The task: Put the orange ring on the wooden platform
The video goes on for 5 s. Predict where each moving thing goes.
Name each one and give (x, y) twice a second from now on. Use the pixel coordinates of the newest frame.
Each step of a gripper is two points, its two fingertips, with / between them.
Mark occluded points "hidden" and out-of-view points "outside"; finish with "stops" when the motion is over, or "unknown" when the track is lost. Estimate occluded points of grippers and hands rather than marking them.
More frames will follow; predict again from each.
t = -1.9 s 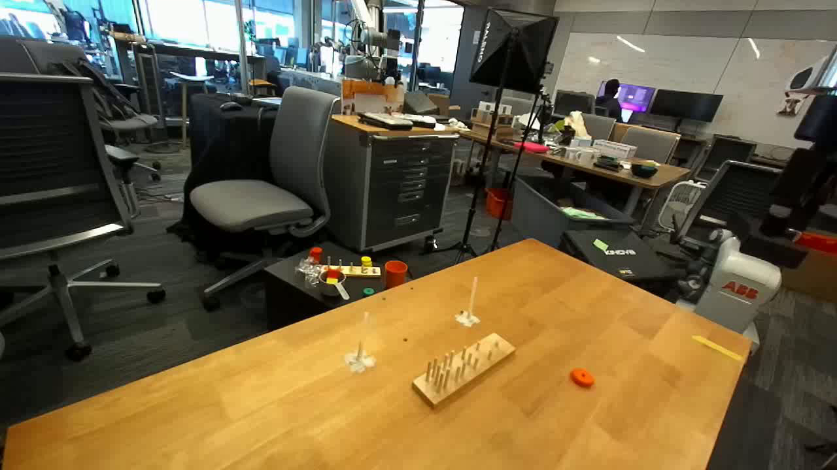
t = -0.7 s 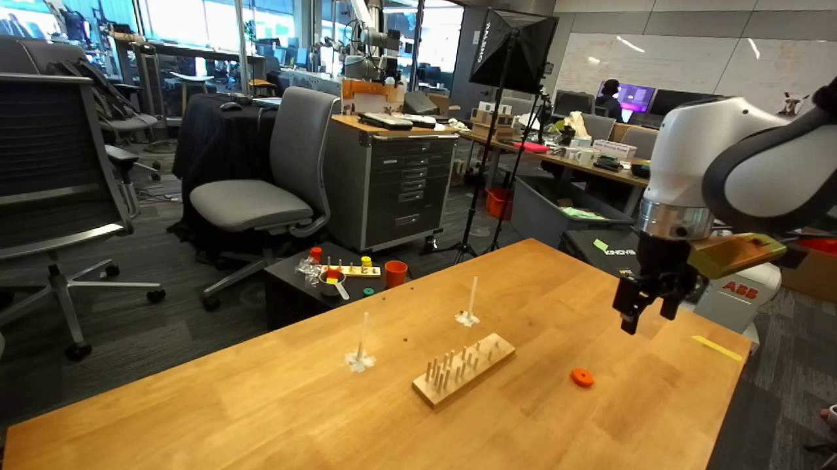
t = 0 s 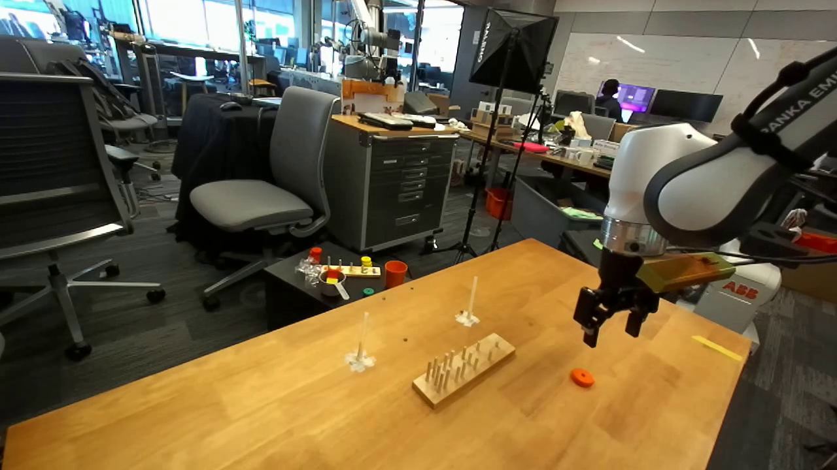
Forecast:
orange ring: (582, 377) (582, 377) (582, 377) (582, 377) (582, 377) (583, 377) (579, 376) (562, 370) (539, 361) (511, 349) (493, 345)
gripper: (630, 334)/(591, 344) (632, 352)/(593, 365) (637, 350)/(599, 362) (608, 368)/(567, 372) (603, 381)/(560, 383) (607, 380)/(565, 382) (589, 378)/(567, 378) (578, 372)/(559, 373) (544, 360)/(526, 360) (517, 346)/(499, 346) (499, 342)/(481, 343)

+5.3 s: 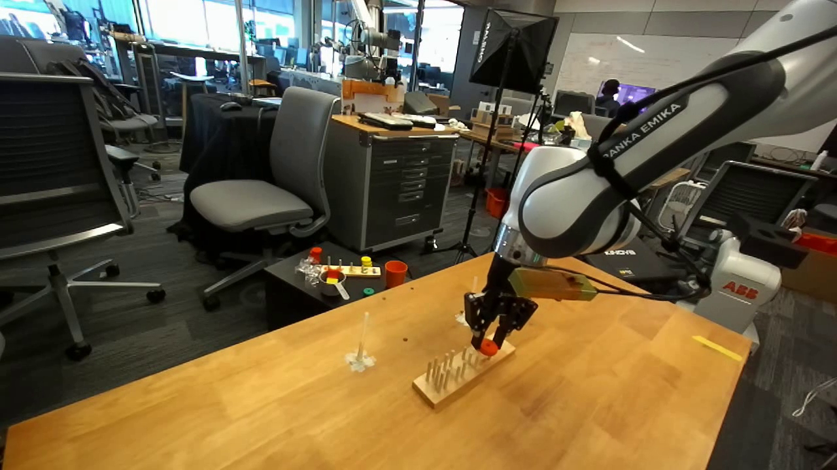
gripper: (495, 347)/(477, 347) (494, 350)/(476, 350) (500, 348)/(482, 348) (501, 348)/(483, 348) (498, 349)/(479, 349) (494, 352)/(475, 352) (490, 352)/(471, 353) (490, 353)/(471, 353) (497, 361)/(478, 361) (505, 361)/(475, 362) (507, 314)/(466, 312)

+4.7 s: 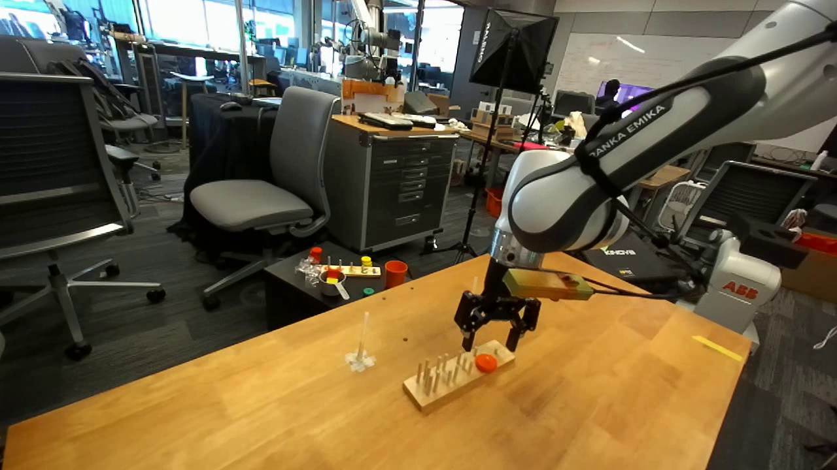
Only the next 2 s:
gripper: (509, 350)/(469, 351) (518, 278)/(477, 277) (556, 237)/(514, 241) (576, 222)/(535, 230) (581, 222)/(540, 230)

